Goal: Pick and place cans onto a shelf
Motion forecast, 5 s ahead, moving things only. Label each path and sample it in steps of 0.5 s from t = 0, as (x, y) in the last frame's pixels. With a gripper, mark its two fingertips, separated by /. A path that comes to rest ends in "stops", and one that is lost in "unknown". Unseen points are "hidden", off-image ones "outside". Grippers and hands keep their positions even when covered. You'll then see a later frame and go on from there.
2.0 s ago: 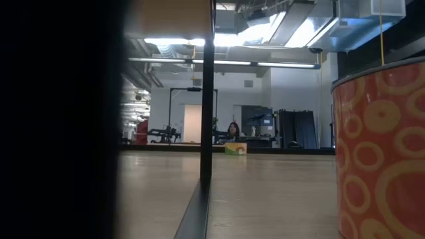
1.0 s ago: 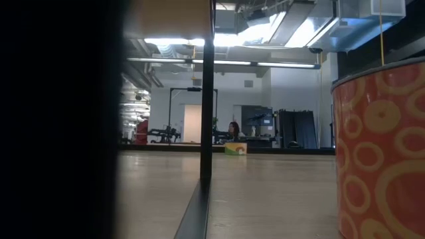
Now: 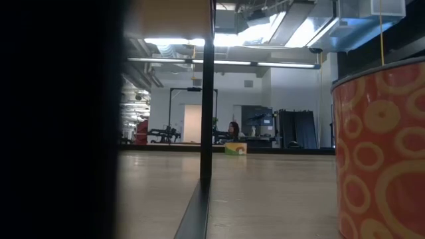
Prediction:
robot's right gripper: outside outside outside outside outside (347, 4)/(347, 4) (382, 54)/(386, 56) outside outside outside (402, 117)/(402, 117)

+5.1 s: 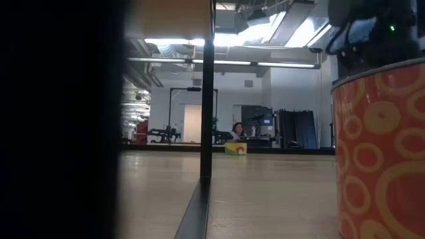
colorful chicken soup can: hidden (323, 52) (279, 58) (243, 83) (231, 116) (223, 137) stops
robot's left gripper: outside outside outside outside outside outside outside outside outside (206, 13)/(206, 9) (233, 55)/(236, 51)
robot's right gripper: (394, 110)/(395, 110) (360, 46)/(360, 46) (281, 29)/(281, 30) (235, 72)/(235, 72) (230, 115)/(230, 115) (229, 115)/(228, 115) (215, 72)/(215, 73) (231, 24)/(231, 27) outside outside outside

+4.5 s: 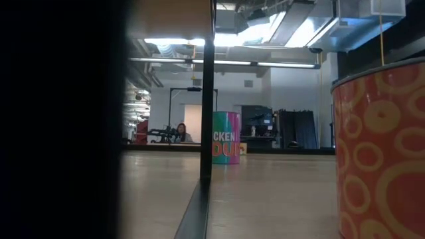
colorful chicken soup can: (223, 137) (223, 137) (223, 137) (223, 137) (223, 137) (223, 137) (221, 139) (198, 143) (189, 143) stops
robot's left gripper: (206, 13)/(206, 9) (233, 55)/(236, 51) (242, 86)/(246, 83) (238, 88)/(242, 86) (239, 106)/(243, 104) (236, 109)/(241, 108) (232, 122)/(236, 121) (222, 130)/(222, 130) (219, 115)/(221, 114) (184, 94)/(187, 93) (172, 14)/(174, 11)

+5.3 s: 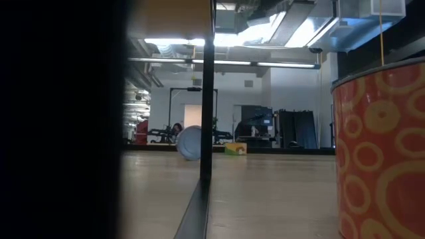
colorful chicken soup can: (193, 143) (200, 143) (201, 143) (203, 143) (204, 143) (204, 143) (199, 143) stops
robot's right gripper: (259, 15)/(258, 17) (234, 74)/(234, 74) (227, 117)/(226, 115) (207, 105)/(207, 105) (214, 117)/(213, 115) (215, 119)/(215, 116) (215, 134)/(215, 130) (211, 123)/(213, 120) (210, 122)/(212, 119) (209, 126)/(211, 123) (209, 129)/(211, 126)

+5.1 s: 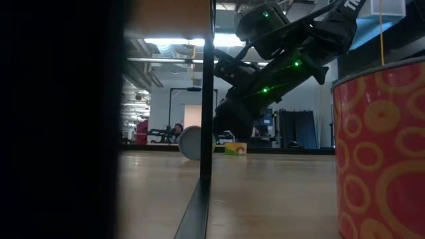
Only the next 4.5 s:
colorful chicken soup can: (197, 143) (194, 143) (192, 143) (190, 142) (184, 142) (173, 142) (164, 141) (164, 135) (173, 104) (182, 55)
robot's right gripper: (209, 129)/(211, 126) (207, 128)/(210, 125) (203, 130)/(205, 127) (204, 137)/(207, 133) (199, 134)/(203, 131) (188, 135)/(192, 132) (185, 133)/(186, 132) (187, 130)/(187, 130) (191, 92)/(191, 92) (200, 43)/(200, 43)

